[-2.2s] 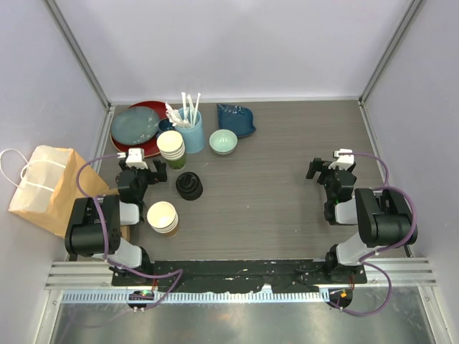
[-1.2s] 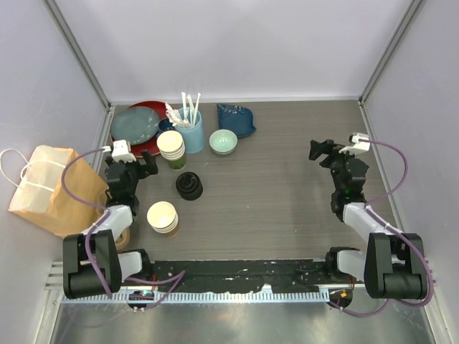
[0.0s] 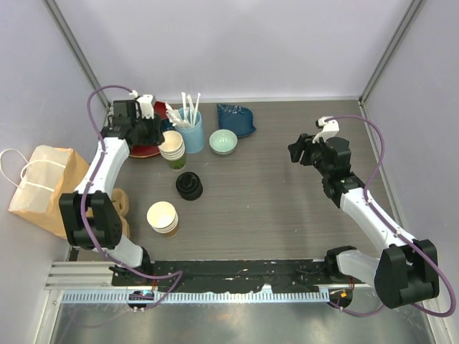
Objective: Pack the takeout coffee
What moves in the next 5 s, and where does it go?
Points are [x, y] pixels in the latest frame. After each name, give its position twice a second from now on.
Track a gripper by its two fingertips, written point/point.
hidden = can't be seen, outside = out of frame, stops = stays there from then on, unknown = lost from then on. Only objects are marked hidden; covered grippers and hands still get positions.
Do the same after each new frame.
green paper cup: [171, 148] [171, 148] [171, 146] [166, 136] [175, 133] [190, 147] [196, 156] [227, 160] [263, 165] [262, 162] [266, 157]
robot's left gripper: [154, 139]/[164, 139] [160, 140]/[162, 140] [159, 138]/[159, 138] [156, 128]/[156, 128] [146, 108]/[146, 108] [184, 142]/[184, 142] [188, 145]/[188, 145] [177, 138]/[199, 152] [169, 143]/[192, 157] [165, 146]/[188, 160] [163, 152]/[183, 168]
robot's right gripper: [290, 146]/[304, 145] [291, 148]/[305, 146] [291, 149]/[305, 147] [290, 150]/[303, 148] [273, 136]/[290, 132] [207, 132]/[224, 120] [204, 150]/[208, 147] [231, 143]/[231, 143] [272, 160]/[272, 160] [274, 155]/[274, 155] [269, 153]/[281, 151]

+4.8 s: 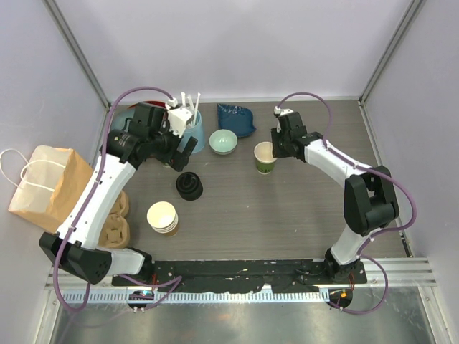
brown paper cup: [163, 217] [163, 217] [163, 218] [164, 219] [163, 210] [163, 197] [164, 196] [162, 187] [159, 178] [156, 160] [162, 161]
stack of brown paper cups: [164, 220] [164, 220] [164, 221] [165, 221] [164, 213] [164, 200] [165, 199] [164, 191] [165, 192] [164, 188] [164, 188]
robot's left gripper: [164, 147]/[187, 162] [156, 180]/[169, 196] [152, 197]/[160, 208] [156, 206]/[157, 207] [152, 199]/[152, 199] [153, 187]/[154, 187] [155, 186]/[156, 187] [153, 179]/[154, 179] [148, 166]/[149, 167] [145, 152]/[146, 152] [152, 154]/[152, 154]
robot's right gripper: [273, 153]/[279, 153] [266, 145]/[284, 142] [266, 140]/[285, 136] [266, 143]/[284, 139] [266, 145]/[284, 142] [266, 147]/[284, 143] [266, 148]/[283, 144] [265, 148]/[282, 145] [261, 147]/[278, 143] [191, 147]/[206, 136] [165, 152]/[178, 144]

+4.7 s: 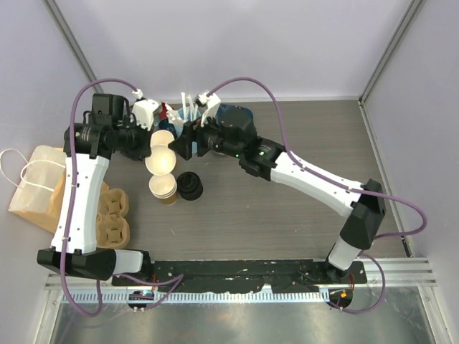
brown paper cup: [161, 161] [164, 161] [194, 146] [315, 108] [310, 149] [309, 156] stops
robot's left gripper: [150, 153]/[151, 153] [153, 153]/[153, 153] [141, 144]/[165, 157] [142, 149]/[166, 161] [142, 150]/[166, 163] [143, 150]/[166, 163] [163, 159]/[179, 170] [186, 167]/[194, 180] [191, 164]/[191, 178] [192, 168]/[191, 178] [192, 172]/[191, 178]
robot's right gripper: [169, 146]/[183, 136] [173, 152]/[175, 150] [202, 140]/[202, 140] [329, 106]/[329, 106] [321, 150]/[322, 150] [320, 156]/[320, 156] [316, 151]/[327, 153] [310, 134]/[322, 135] [305, 138]/[317, 139] stops

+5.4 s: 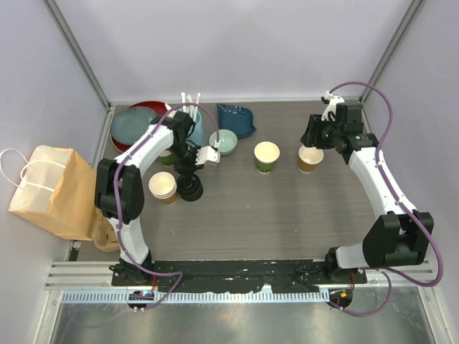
green paper cup: [266, 157] [266, 157] [266, 157] [266, 157] [266, 157] [264, 159] [258, 161] [254, 163] stops
black cup lid: [188, 183] [188, 186] [195, 180] [219, 163] [253, 144] [257, 147] [254, 149] [252, 150] [254, 149] [254, 156] [254, 158]
robot's left gripper: [191, 174]/[190, 177] [190, 178]/[190, 179] [191, 173]/[191, 173] [218, 150]/[218, 150] [250, 134]/[250, 134] [253, 136]/[253, 137] [250, 141]/[250, 142] [249, 142]/[249, 142] [252, 142]/[252, 142] [251, 148]/[251, 148] [252, 150]/[252, 150]
robot's right gripper: [302, 140]/[313, 140] [302, 140]/[313, 140] [301, 140]/[312, 141] [289, 137]/[301, 136] [282, 138]/[292, 139] [271, 147]/[276, 148] [261, 153]/[265, 154] [267, 146]/[276, 147] [284, 141]/[292, 142] stops

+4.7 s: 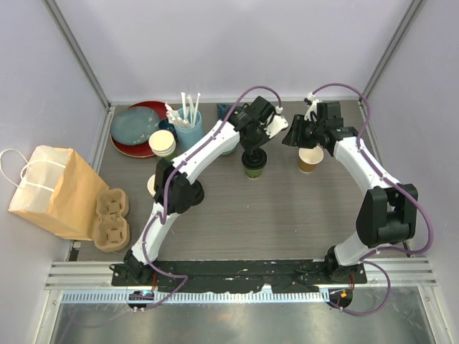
robot's left gripper: [252, 150]/[252, 150] [251, 148]/[253, 151] [249, 141]/[255, 151] [238, 138]/[245, 141] [248, 147]/[252, 148] [245, 152]/[250, 153] [245, 152]/[249, 153] [244, 155]/[248, 156] [245, 157]/[249, 158] stops
robot's right gripper: [283, 142]/[292, 144] [281, 146]/[290, 147] [273, 147]/[282, 147] [259, 150]/[268, 149] [259, 153]/[265, 153] [259, 153]/[265, 152] [258, 153]/[266, 152] [259, 154]/[264, 153] [259, 156]/[264, 155] stops

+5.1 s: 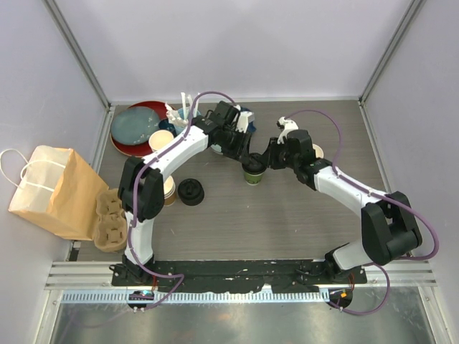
green paper cup: [254, 169] [253, 171] [252, 171] [252, 171] [252, 171] [252, 171] [252, 169] [251, 166] [249, 165] [242, 176] [248, 179]
black cup lid: [254, 163] [254, 165] [252, 166] [252, 166] [252, 166] [252, 166] [252, 165] [251, 162] [249, 159] [242, 168] [250, 172]
robot's left gripper: [243, 161]/[249, 163] [240, 158]/[248, 161] [239, 153]/[247, 157] [219, 148]/[232, 154] [202, 146]/[216, 155] [203, 146]/[216, 155] [204, 147]/[217, 156] [206, 150]/[218, 159] [210, 152]/[221, 158] [214, 151]/[225, 155] [222, 158]/[232, 163]
robot's right gripper: [261, 160]/[265, 159] [258, 159]/[265, 157] [256, 160]/[267, 155] [254, 163]/[254, 146] [258, 172]/[255, 162] [257, 169]/[254, 160] [255, 171]/[252, 163] [251, 170]/[250, 163] [248, 166]/[249, 155] [240, 153]/[243, 144] [239, 165]/[241, 161]

